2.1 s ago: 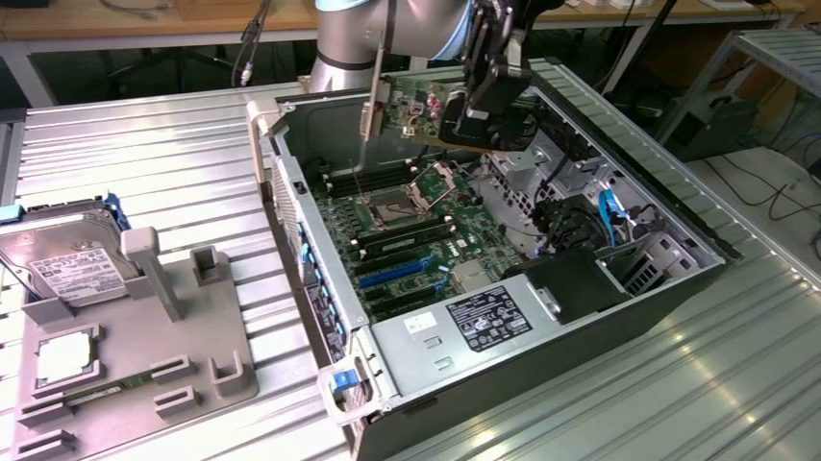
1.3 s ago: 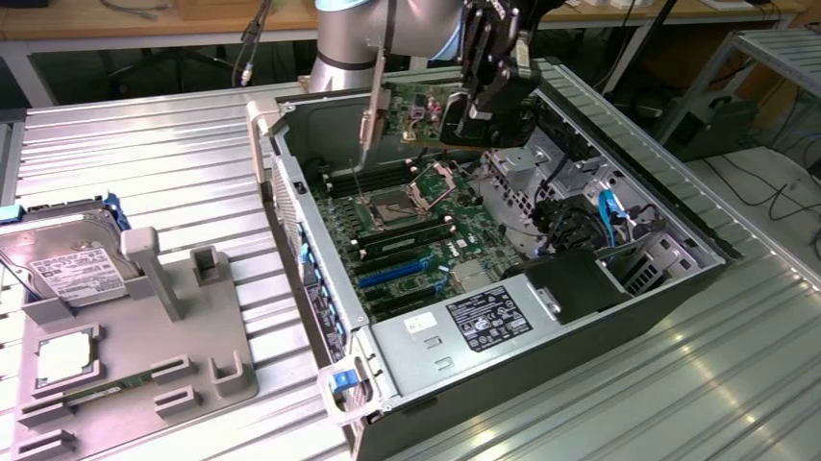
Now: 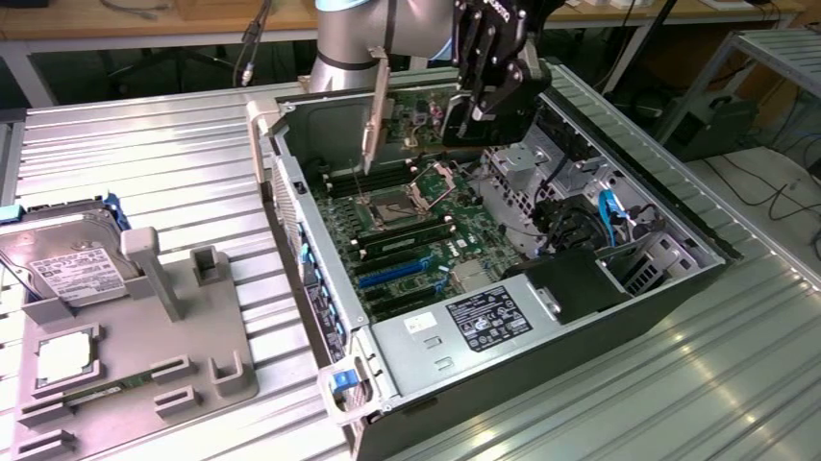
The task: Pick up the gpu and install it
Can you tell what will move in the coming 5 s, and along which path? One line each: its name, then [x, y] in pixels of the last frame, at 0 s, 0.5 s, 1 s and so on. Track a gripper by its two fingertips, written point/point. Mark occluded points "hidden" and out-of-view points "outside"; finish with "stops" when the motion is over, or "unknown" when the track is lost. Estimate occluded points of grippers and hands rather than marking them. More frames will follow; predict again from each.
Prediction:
graphics card with black fan: [450, 119] [451, 121] [451, 124] [449, 126] [446, 128] [445, 130] [444, 131] [443, 133] [440, 135] stops
gripper: [461, 122]/[468, 134] [462, 124]/[469, 136] [464, 126]/[472, 138] [463, 130]/[470, 141] [458, 129]/[465, 141] [459, 126]/[466, 138] [458, 128]/[466, 139] [453, 132]/[461, 144] [451, 134]/[459, 145] stops

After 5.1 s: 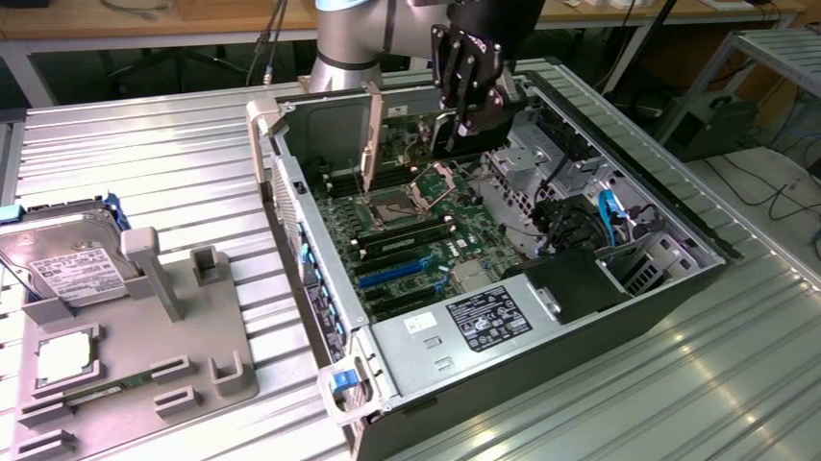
graphics card with black fan: [436, 140] [435, 141] [435, 143] [435, 145] [434, 146] [434, 148] [434, 149] [433, 151] [432, 153] stops
gripper: [447, 135]/[455, 146] [446, 137]/[454, 148] [446, 139]/[454, 150] [445, 140]/[454, 151] [445, 140]/[453, 151] [445, 141]/[453, 152] [444, 144]/[452, 155] [443, 147]/[451, 158] [443, 149]/[451, 160] stops

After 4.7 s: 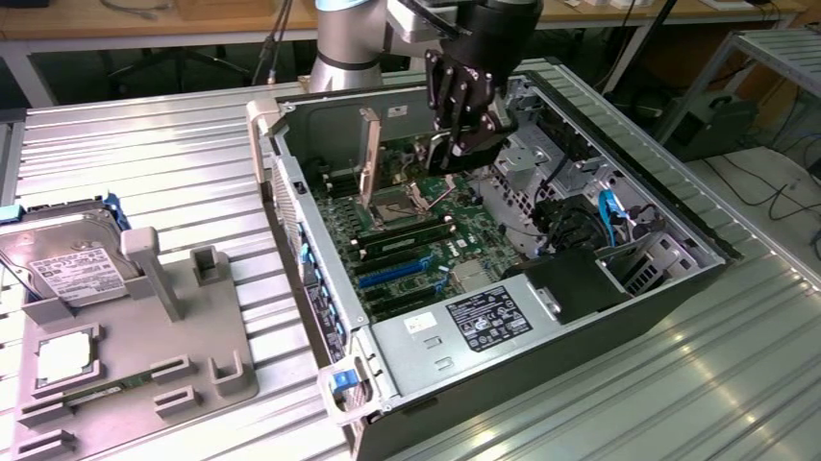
graphics card with black fan: [431, 156] [431, 159] [430, 161] [428, 163] [428, 165] [427, 168] [426, 171] [426, 173] stops
gripper: [442, 153]/[449, 164] [441, 156]/[449, 167] [440, 159]/[448, 170] [440, 161]/[447, 172] [439, 163]/[447, 174] [438, 166]/[446, 177] [438, 168]/[445, 179] stops

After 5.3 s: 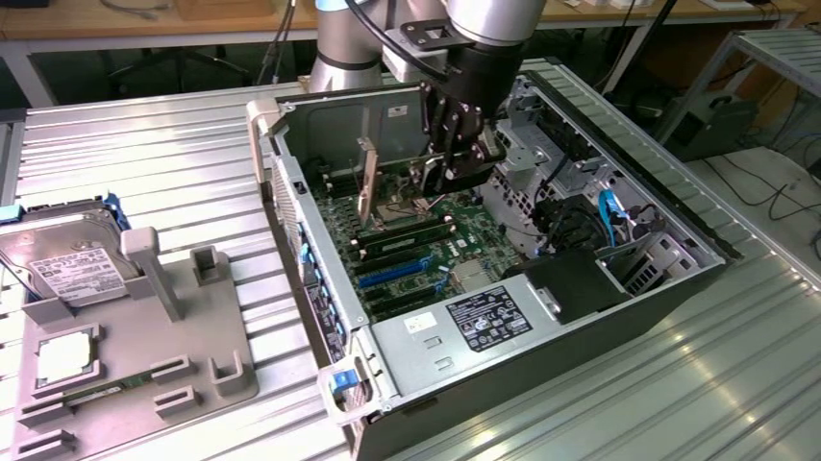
graphics card with black fan: [425, 179] [424, 181] [424, 183] [423, 186] [422, 188] [421, 191] [421, 194] [421, 196] [425, 208] [428, 219] [428, 224]
gripper: [436, 175]/[443, 186] [435, 177]/[443, 188] [435, 179]/[442, 190] [434, 181]/[441, 192] [434, 184]/[441, 195] [433, 187]/[440, 198] [432, 190]/[439, 201] [432, 192]/[439, 203] [433, 199]/[440, 209] [435, 211]/[442, 222] [435, 216]/[442, 227]

